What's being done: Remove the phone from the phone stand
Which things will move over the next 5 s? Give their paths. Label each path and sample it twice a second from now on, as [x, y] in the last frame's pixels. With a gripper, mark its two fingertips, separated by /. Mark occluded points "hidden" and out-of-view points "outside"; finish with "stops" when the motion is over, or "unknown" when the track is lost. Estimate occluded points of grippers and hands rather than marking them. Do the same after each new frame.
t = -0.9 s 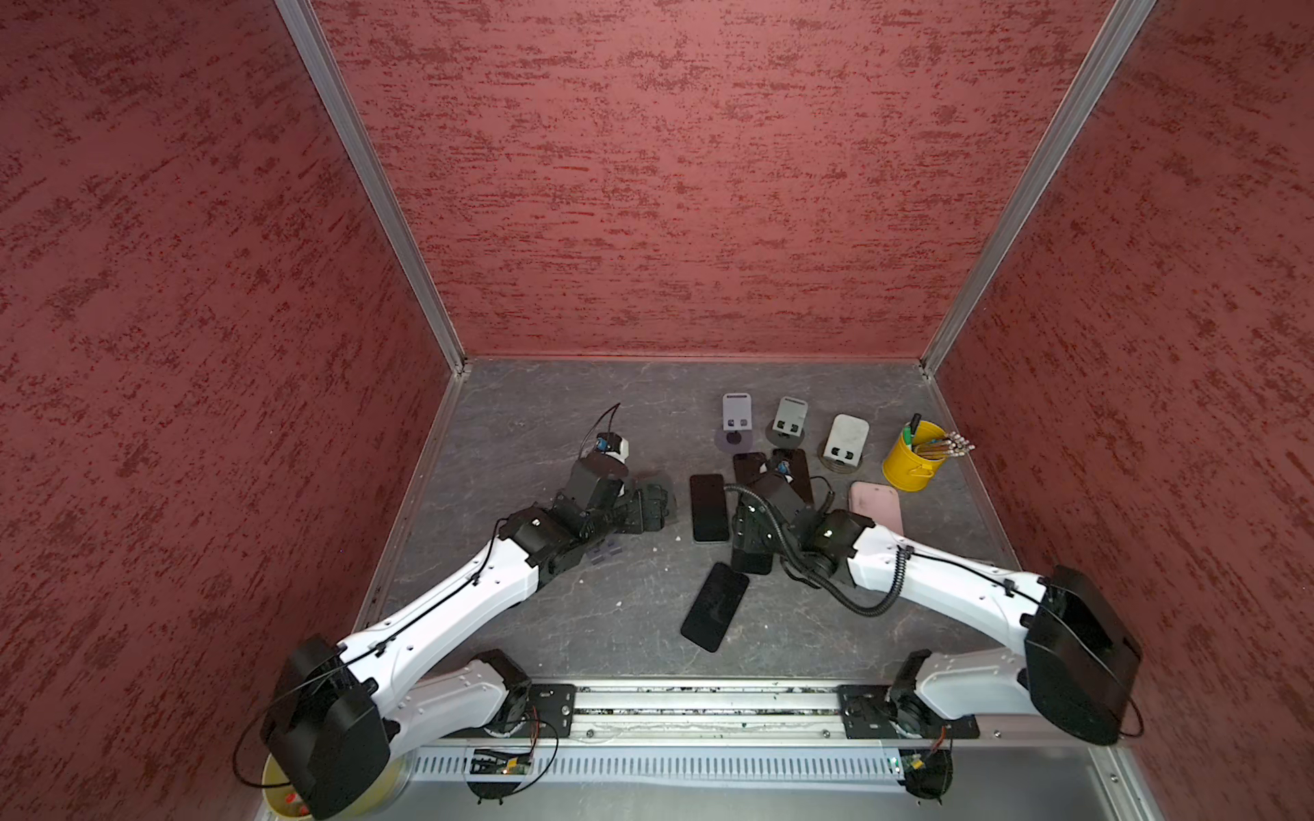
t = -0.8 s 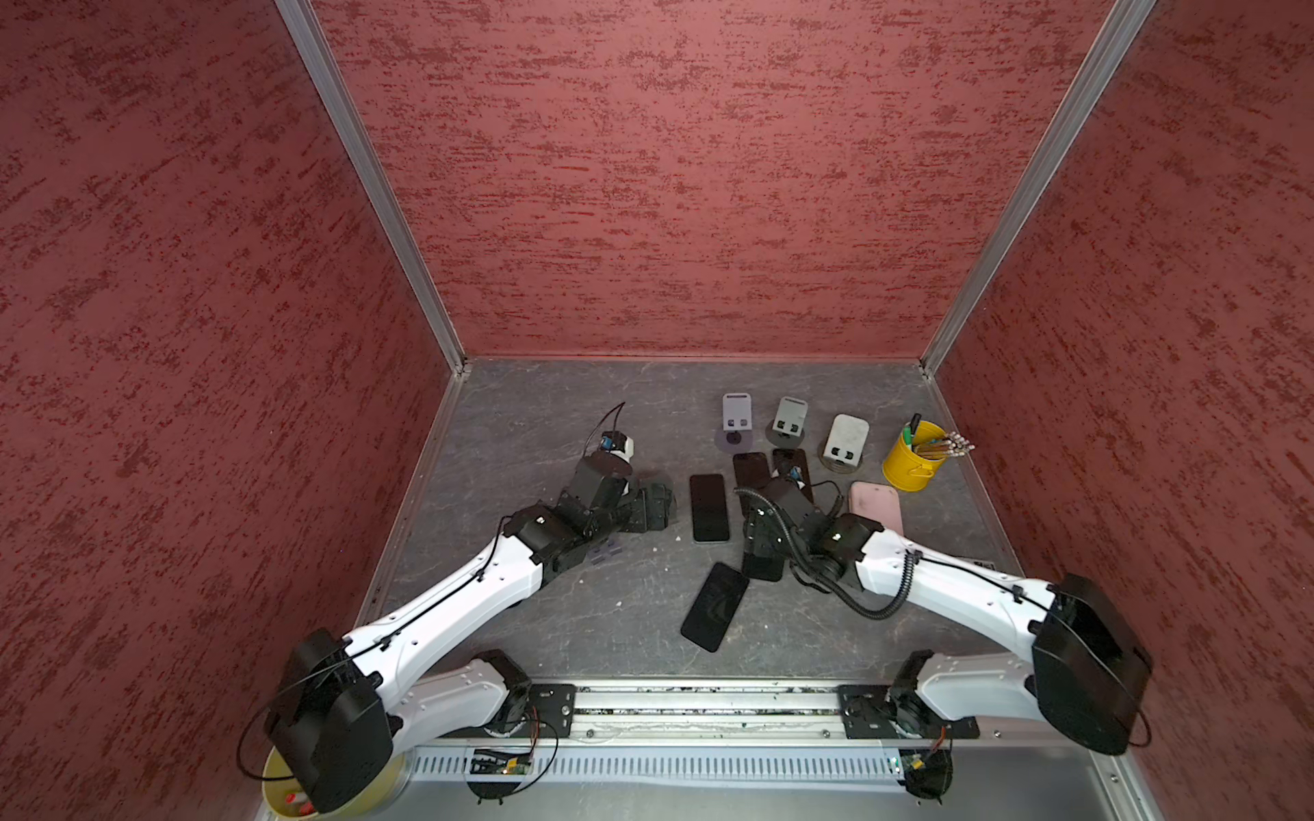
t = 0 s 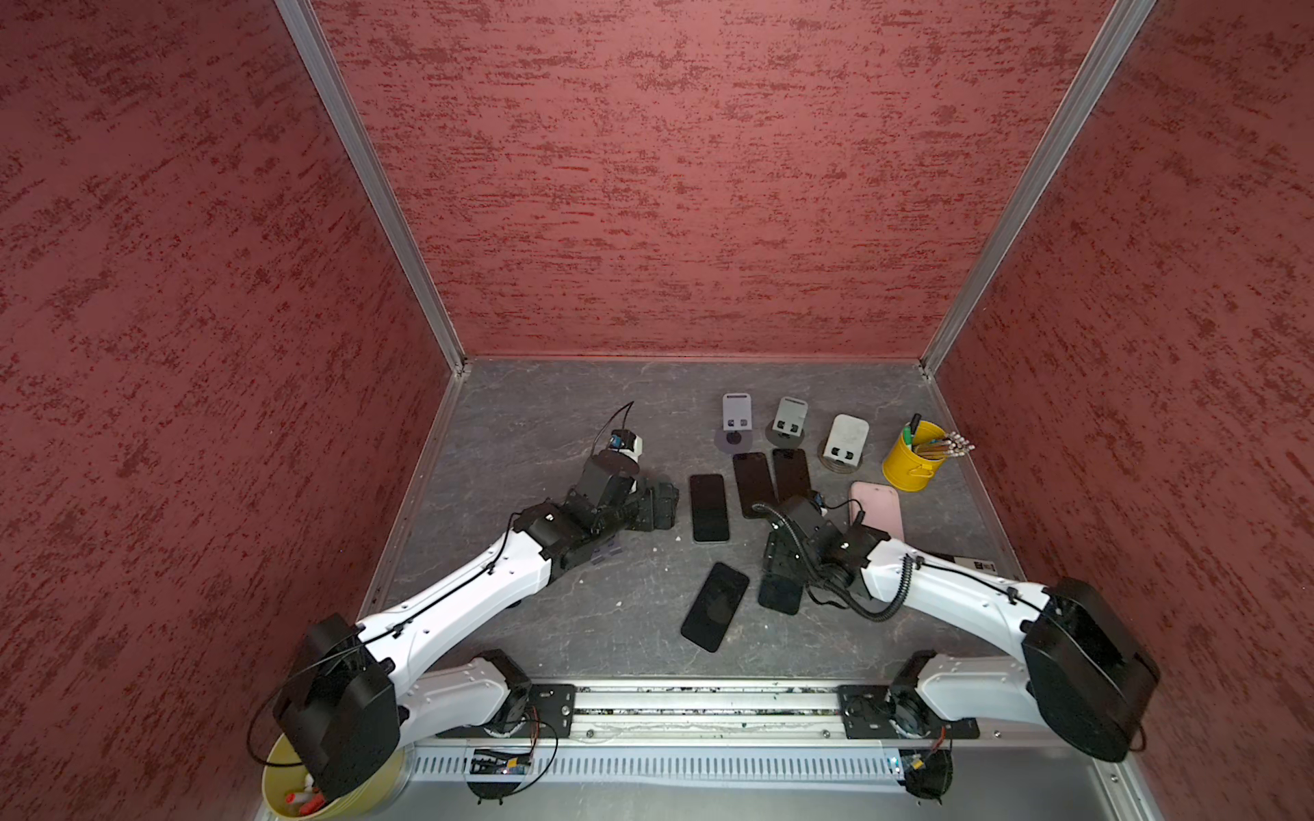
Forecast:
robot's left gripper: [628, 491]/[677, 495] [635, 485]/[684, 491] [634, 484]/[683, 490] [623, 480]/[671, 483] [609, 479]/[658, 480] [588, 475]/[638, 472] [538, 469]/[590, 458] [496, 475]/[550, 461] [490, 474]/[542, 464] [508, 459]/[558, 455] [513, 456]/[561, 454]
robot's right gripper: [766, 556]/[802, 565] [765, 561]/[800, 572] [768, 558]/[803, 570] [767, 555]/[802, 565] [764, 553]/[804, 565] [755, 528]/[804, 539] [773, 459]/[824, 462] [829, 445]/[881, 451] [834, 426]/[885, 429] [843, 452]/[894, 454] [847, 448]/[897, 452]

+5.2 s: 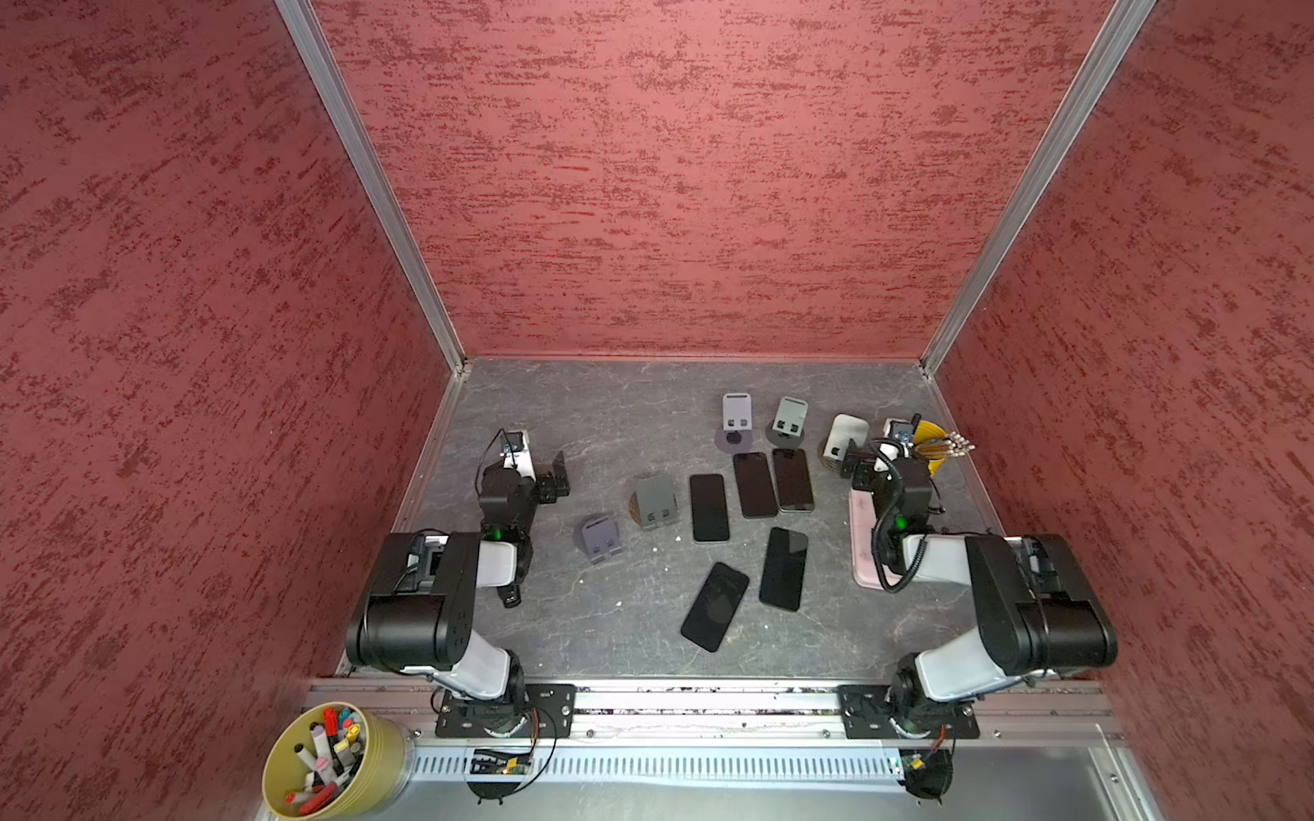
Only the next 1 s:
robot's right gripper: [852, 441]/[902, 446] [859, 466]/[909, 475] [863, 456]/[914, 466]

